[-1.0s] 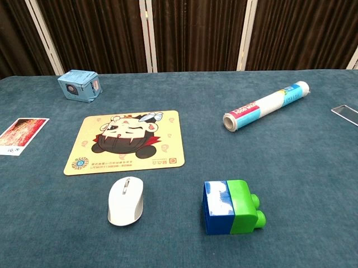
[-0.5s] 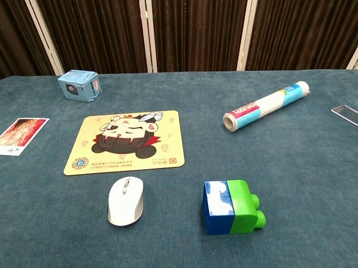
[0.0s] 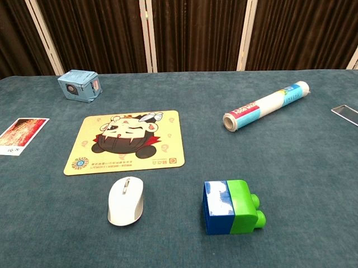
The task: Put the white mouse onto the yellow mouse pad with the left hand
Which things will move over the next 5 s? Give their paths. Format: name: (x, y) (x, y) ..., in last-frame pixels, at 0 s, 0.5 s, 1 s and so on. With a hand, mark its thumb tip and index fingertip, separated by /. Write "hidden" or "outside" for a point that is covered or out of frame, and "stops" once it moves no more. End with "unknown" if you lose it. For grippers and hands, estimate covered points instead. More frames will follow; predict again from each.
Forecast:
white computer mouse: (125, 201) (125, 201) (125, 201) (125, 201) (125, 201) (125, 201) (124, 192) (114, 146) (130, 132) (129, 131) (134, 133)
five-fingered robot hand: outside outside (42, 162)/(113, 142) (70, 180)/(139, 167) (90, 196)/(153, 187) (104, 207)/(152, 200) (105, 194)/(142, 193) (98, 149)/(130, 145) (115, 132)/(143, 130) (115, 131)/(142, 128) (117, 131)/(149, 129)

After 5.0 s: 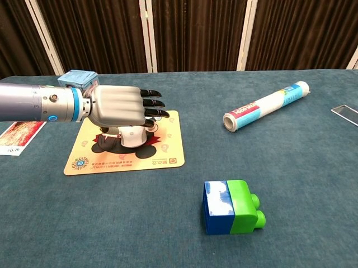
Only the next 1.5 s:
five-fingered robot hand: (117, 132)/(149, 130) (115, 127)/(159, 119) (44, 98)/(89, 55) outside

